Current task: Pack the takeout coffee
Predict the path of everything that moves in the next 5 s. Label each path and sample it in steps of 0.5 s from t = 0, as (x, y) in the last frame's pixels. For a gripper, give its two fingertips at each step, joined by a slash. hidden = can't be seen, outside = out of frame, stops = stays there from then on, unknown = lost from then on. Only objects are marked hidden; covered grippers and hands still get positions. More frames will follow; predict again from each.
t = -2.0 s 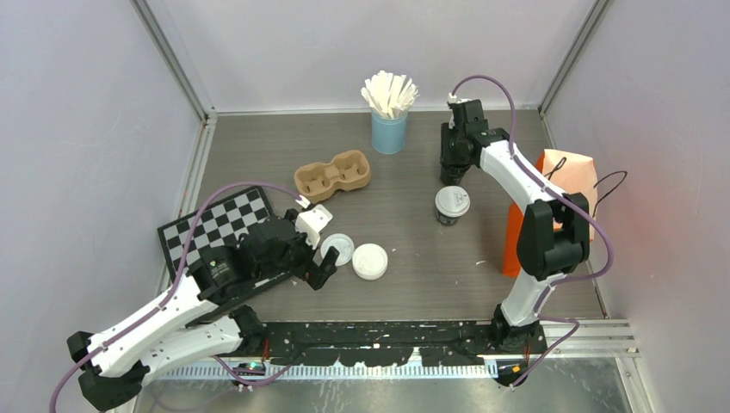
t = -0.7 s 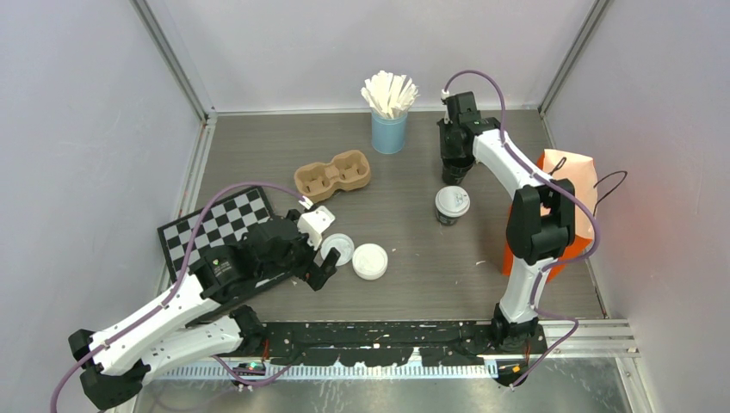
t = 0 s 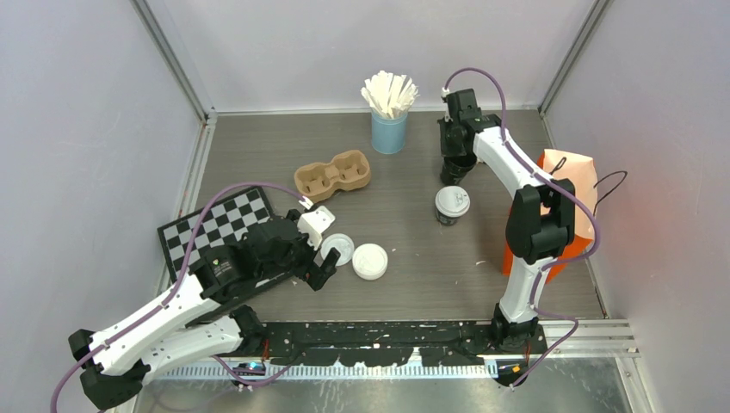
black paper cup (outer): (455, 170) (451, 171) (443, 172) (449, 174) (450, 177) (449, 182) (447, 185) (457, 176) (445, 179) stops
black paper cup (inner): (457, 167) (455, 168) (446, 171) (453, 173) (453, 177) (453, 182) (451, 183) (459, 172) (445, 175) stops
robot's right gripper: (448, 154)/(448, 154) (450, 154)/(450, 154) (441, 150)/(441, 150) (443, 148)/(460, 147) (451, 157)/(474, 160) (450, 165)/(470, 169) (451, 170)/(456, 171) (449, 156)/(451, 157) (431, 165)/(433, 165) (432, 166)/(434, 165) (428, 160)/(430, 160)

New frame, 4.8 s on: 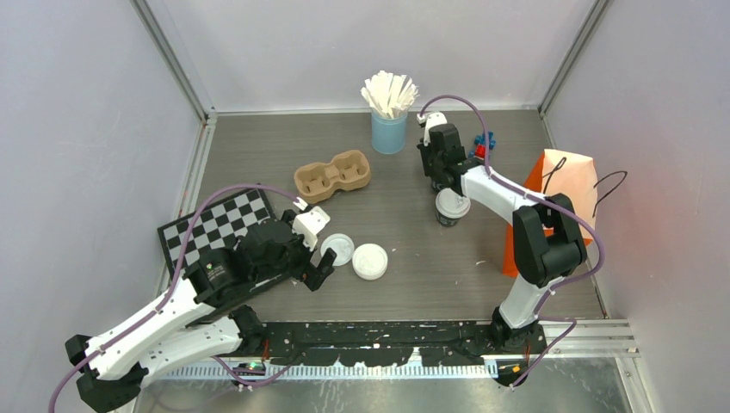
black paper cup (inner): (441, 175) (439, 173) (439, 173) (439, 173) (439, 173) (438, 173) (434, 170) (433, 171) (434, 160) (428, 177) (416, 221)
robot's left gripper: (308, 241)/(334, 267) (308, 241)/(334, 267) (307, 241)/(333, 267) (307, 241)/(334, 267) (307, 241)/(333, 267) (307, 241)/(333, 267) (307, 241)/(333, 267) (308, 241)/(334, 268) (304, 239)/(331, 263) (292, 236)/(325, 250) (294, 250)/(324, 250)
robot's right gripper: (429, 163)/(431, 162) (426, 159)/(430, 158) (423, 163)/(431, 161) (423, 158)/(429, 156) (425, 161)/(432, 160) (427, 163)/(429, 162) (428, 158)/(428, 158) (428, 157)/(428, 156) (428, 148)/(429, 148) (426, 155)/(427, 154) (403, 234)/(404, 233)

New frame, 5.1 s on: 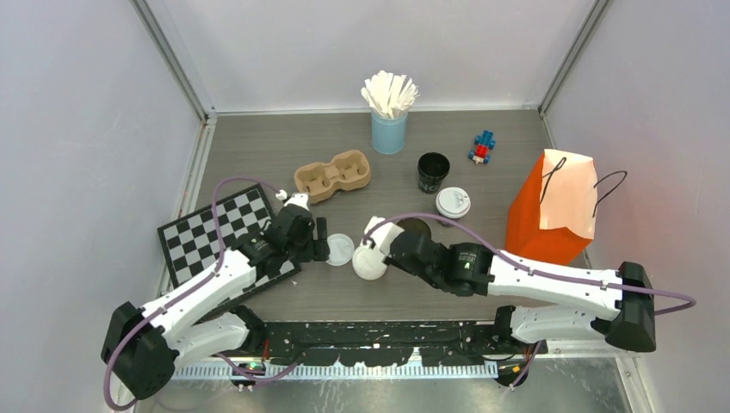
black paper cup (inner): (413, 235) (403, 258) (396, 268) (390, 272) (385, 272) (386, 274) (389, 278) stops
white plastic lid: (338, 249) (338, 249) (338, 249) (334, 242) (321, 224) (325, 224) (334, 230) (342, 236) (344, 246) (344, 258) (347, 265)
white lid stack: (370, 261) (370, 261) (370, 260) (368, 257) (363, 256) (360, 255) stops
robot's left gripper: (301, 250)/(327, 249) (308, 254)/(329, 253) (316, 252)/(331, 252) (322, 249)/(323, 249) (305, 219)/(306, 219) (312, 219)/(313, 219) (320, 225)/(320, 225) (326, 232)/(327, 232) (329, 243)/(330, 243) (331, 250)/(331, 250) (335, 257)/(335, 257)
robot's right gripper: (401, 245)/(402, 245) (393, 273)/(394, 272) (387, 284)/(388, 283) (380, 286)/(381, 286) (378, 286)/(378, 286) (372, 287)/(373, 286) (380, 292)/(380, 291) (378, 297)/(380, 292) (368, 296)/(375, 278) (371, 283)/(373, 256) (366, 284)/(362, 265)

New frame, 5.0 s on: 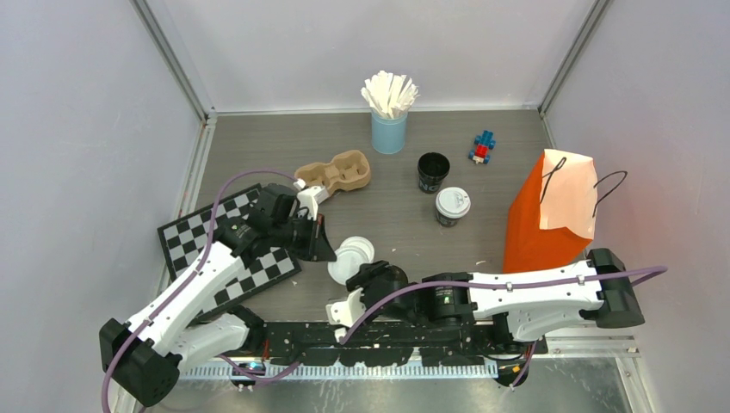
white plastic lid: (347, 266) (347, 270) (356, 266) (366, 262) (372, 258) (370, 256) (365, 257) (361, 259) (360, 260) (355, 260) (365, 266)
robot's left gripper: (335, 257)/(335, 257) (335, 262)/(335, 262) (326, 243)/(337, 246) (309, 223)/(326, 238) (336, 250)/(337, 278) (335, 237)/(341, 278) (347, 231)/(351, 275) (358, 241)/(356, 284) (357, 241)/(357, 282) (355, 243)/(355, 281) (359, 245)/(363, 279)
robot's right gripper: (366, 284)/(361, 265) (362, 284)/(358, 271) (354, 280)/(354, 279) (373, 248)/(373, 248) (371, 285)/(371, 284) (366, 258)/(366, 258) (361, 257)/(361, 257) (358, 262)/(358, 262) (356, 264)/(356, 264) (359, 261)/(361, 259) (407, 246)/(421, 241)

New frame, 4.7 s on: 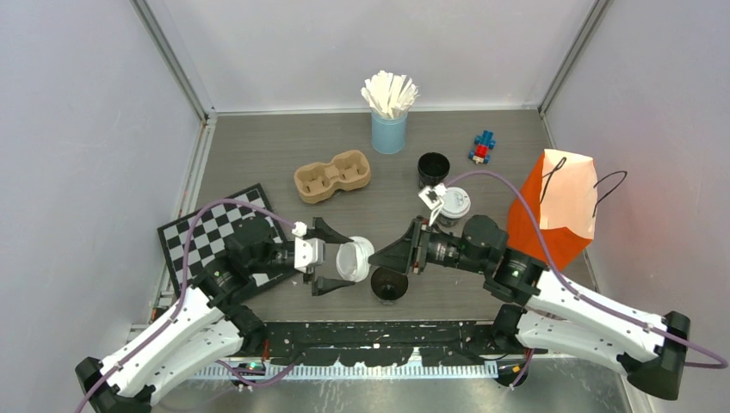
white plastic lid: (352, 261) (372, 268) (390, 275) (391, 278) (391, 280) (392, 281) (392, 281) (392, 282) (392, 284) stops
robot's left gripper: (354, 244)/(355, 281) (367, 254)/(371, 287) (382, 259)/(389, 291) (385, 264)/(394, 294) (384, 266)/(393, 296) (384, 267)/(393, 298) (384, 265)/(394, 299) (385, 266)/(395, 300) (385, 267)/(394, 301) (377, 247)/(393, 282) (325, 235)/(354, 253)
robot's right gripper: (370, 258)/(375, 253) (425, 242)/(442, 238) (449, 236)/(466, 230) (463, 235)/(479, 229) (463, 235)/(479, 229) (463, 235)/(479, 229) (462, 236)/(479, 230) (460, 236)/(477, 231) (459, 237)/(476, 231) (439, 242)/(457, 235) (408, 253)/(426, 246)

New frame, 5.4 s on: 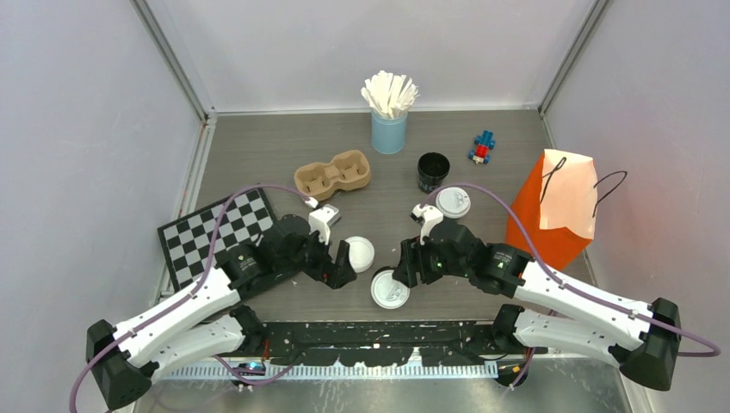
black paper cup (inner): (390, 284) (390, 284) (390, 284) (390, 284) (389, 283) (388, 280) (389, 277) (390, 272) (395, 267) (397, 263) (400, 261)
white plastic lid: (390, 290) (390, 290) (390, 290) (390, 290) (389, 288) (388, 285) (389, 281) (390, 277) (395, 273) stops
robot's left gripper: (332, 260)/(356, 274) (340, 269)/(362, 285) (349, 271)/(368, 287) (359, 268)/(376, 287) (365, 270)/(379, 288) (374, 272)/(381, 283) (373, 266)/(384, 281) (375, 264)/(385, 277) (376, 263)/(385, 275) (377, 262)/(386, 274) (369, 250)/(380, 263)
robot's right gripper: (394, 276)/(412, 268) (392, 280)/(409, 272) (394, 281)/(408, 274) (395, 282)/(408, 274) (396, 279)/(405, 273) (396, 275)/(404, 271) (397, 270)/(404, 266) (398, 266)/(407, 263) (402, 264)/(407, 262) (405, 264)/(409, 262) (410, 260)/(414, 259)

